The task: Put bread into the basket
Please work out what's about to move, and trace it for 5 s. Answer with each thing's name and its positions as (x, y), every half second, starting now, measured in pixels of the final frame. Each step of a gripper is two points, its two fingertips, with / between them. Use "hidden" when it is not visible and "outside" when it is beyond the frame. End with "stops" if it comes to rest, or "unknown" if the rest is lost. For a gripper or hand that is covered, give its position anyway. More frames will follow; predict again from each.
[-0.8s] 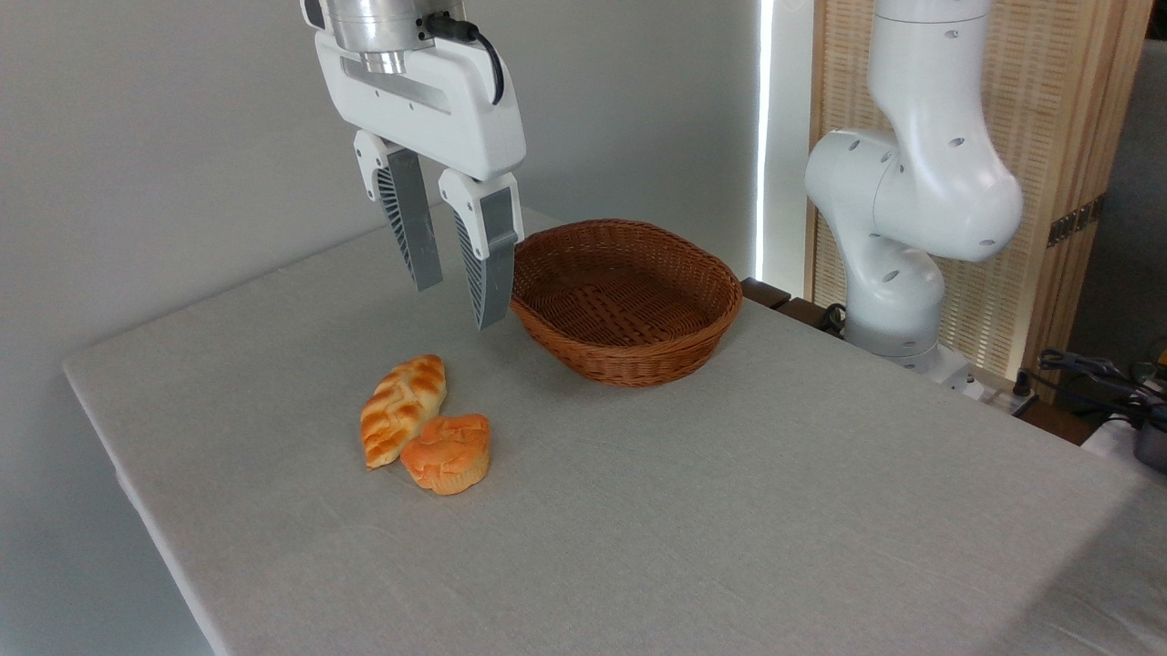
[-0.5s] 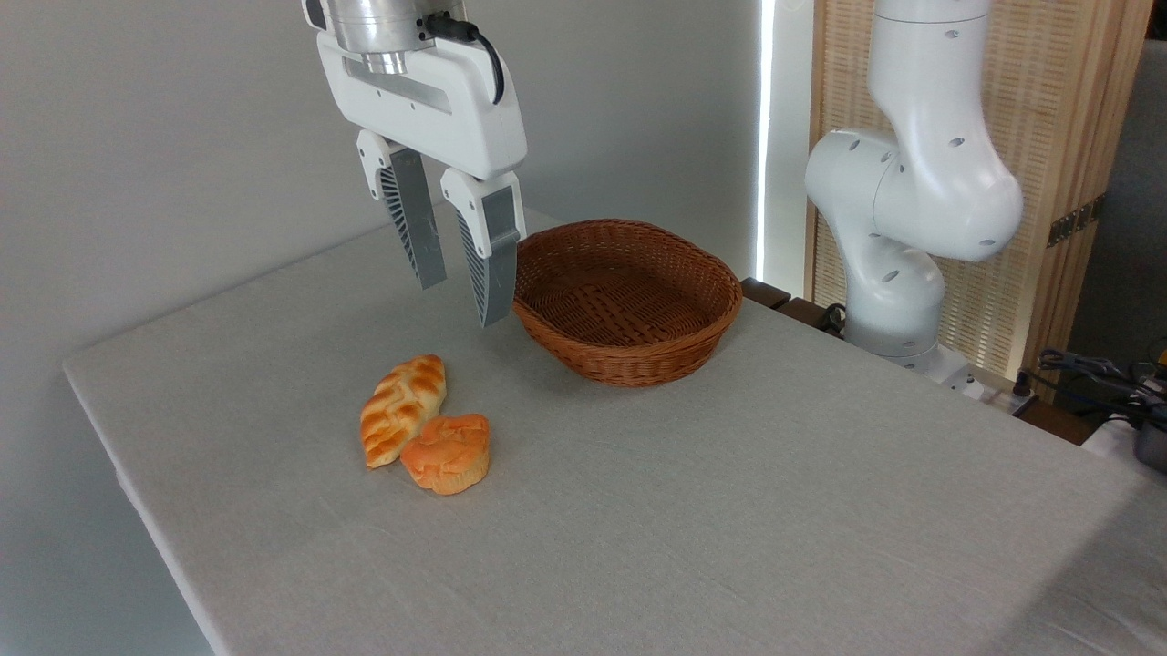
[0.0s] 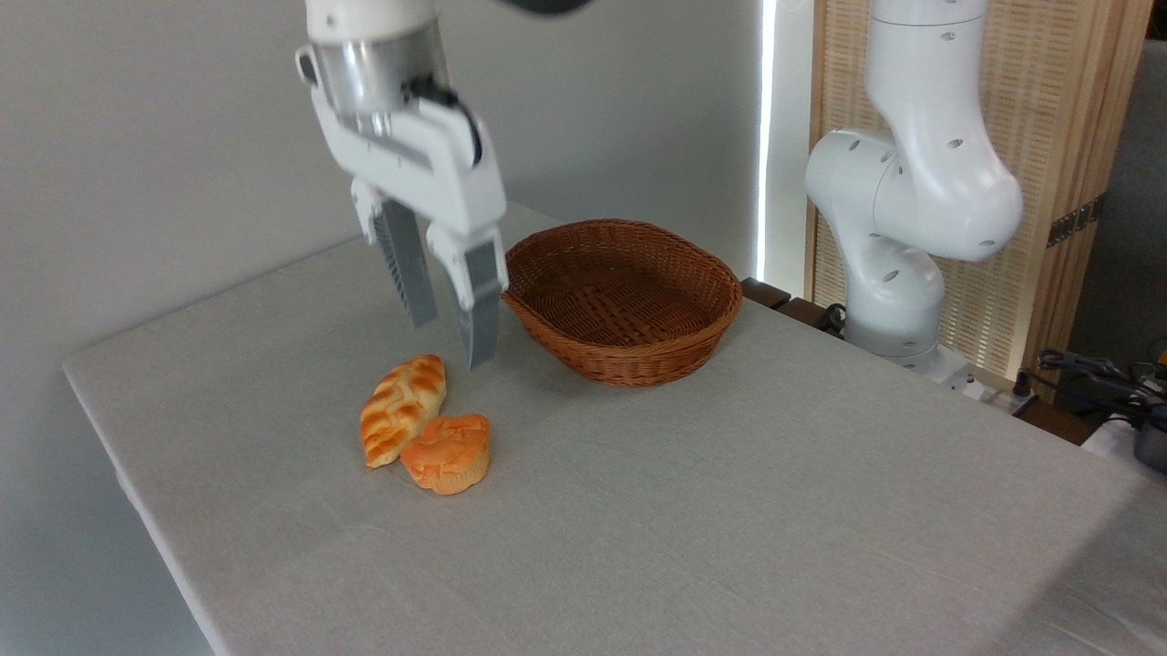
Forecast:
round orange bread bun: (447, 454) (447, 454) (447, 454) (447, 452) (444, 451) (460, 389) (531, 246) (627, 286) (636, 302) (636, 310) (636, 317)
white gripper with gray fingers: (425, 323)/(481, 363) (432, 401)/(474, 445) (436, 425)/(474, 466) (439, 430)/(465, 457) (441, 432)/(460, 453) (458, 371)/(474, 387) (525, 226)/(542, 241) (620, 270)/(638, 284) (633, 288)/(651, 304) (569, 270)/(598, 293) (505, 251)/(546, 282)

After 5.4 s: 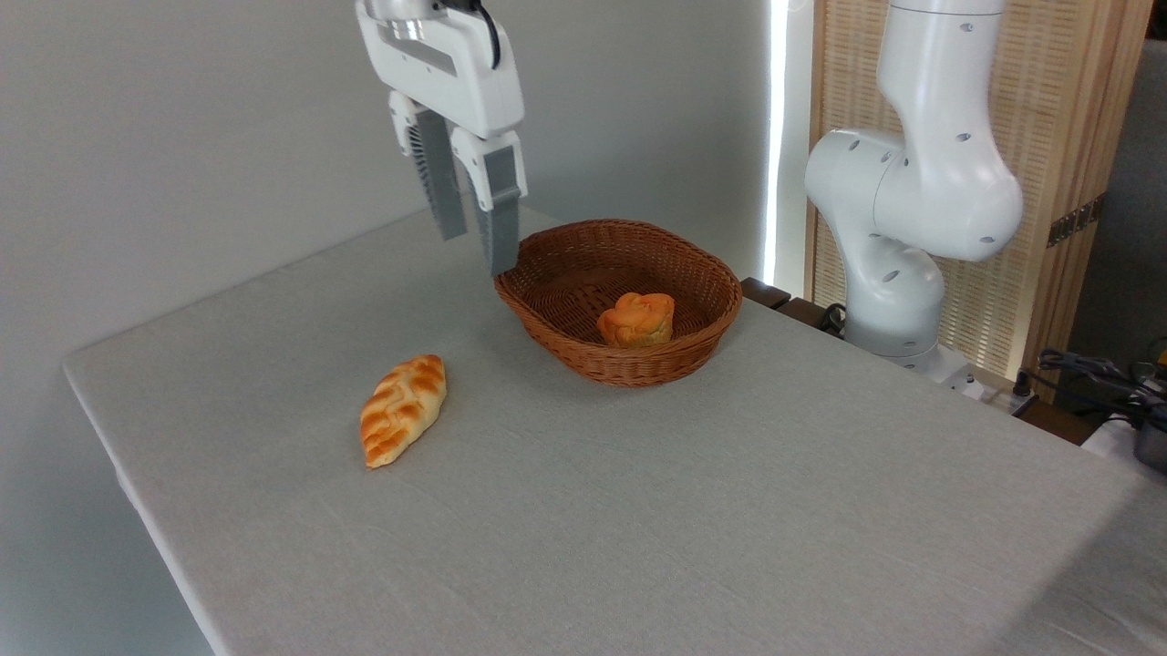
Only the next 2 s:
white gripper with gray fingers: (454, 237)/(503, 273) (434, 261)/(487, 299) (430, 277)/(485, 317) (426, 282)/(481, 322) (423, 286)/(478, 326)

